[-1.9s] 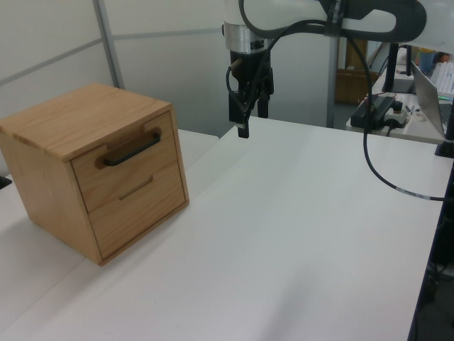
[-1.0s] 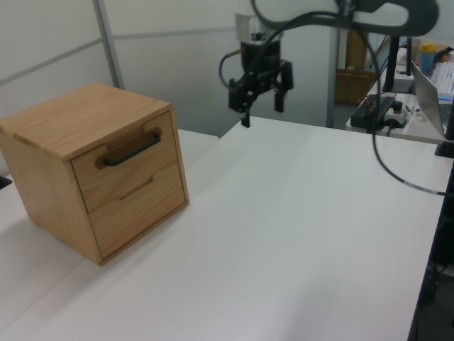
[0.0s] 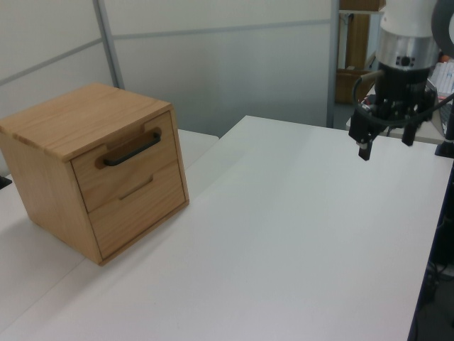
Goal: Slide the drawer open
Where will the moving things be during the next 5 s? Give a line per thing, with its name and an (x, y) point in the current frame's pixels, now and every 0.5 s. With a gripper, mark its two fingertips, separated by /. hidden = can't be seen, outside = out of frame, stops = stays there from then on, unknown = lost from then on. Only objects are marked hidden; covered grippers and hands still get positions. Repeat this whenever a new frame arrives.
wooden drawer with black handle: (113, 156) (113, 156) (113, 156) (113, 156) (113, 156) (113, 156) (113, 156) (113, 156) (115, 157) (125, 161) (139, 167)
gripper: (406, 144)/(366, 157) (365, 168)/(319, 159) (293, 184)/(257, 160) (229, 165)/(200, 140) (182, 165)/(157, 140) (163, 166)/(140, 141) (158, 166)/(135, 143) (147, 156)/(137, 146) (144, 153)/(139, 147) (161, 157)/(154, 152) (186, 159)/(178, 155)

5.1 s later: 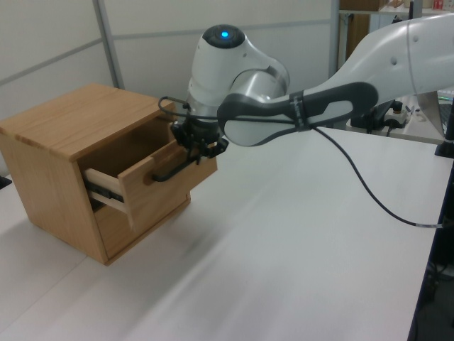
wooden drawer with black handle: (143, 168) (158, 175) (164, 178) stops
gripper: (196, 160)/(188, 156) (223, 167)/(215, 164) (239, 170)/(230, 168) (245, 169)/(236, 167) (241, 155)/(224, 151) (249, 126)/(210, 126) (254, 124)/(223, 139) (255, 121)/(236, 141) (261, 121)/(244, 142) (261, 123)/(244, 143) (265, 117)/(247, 136)

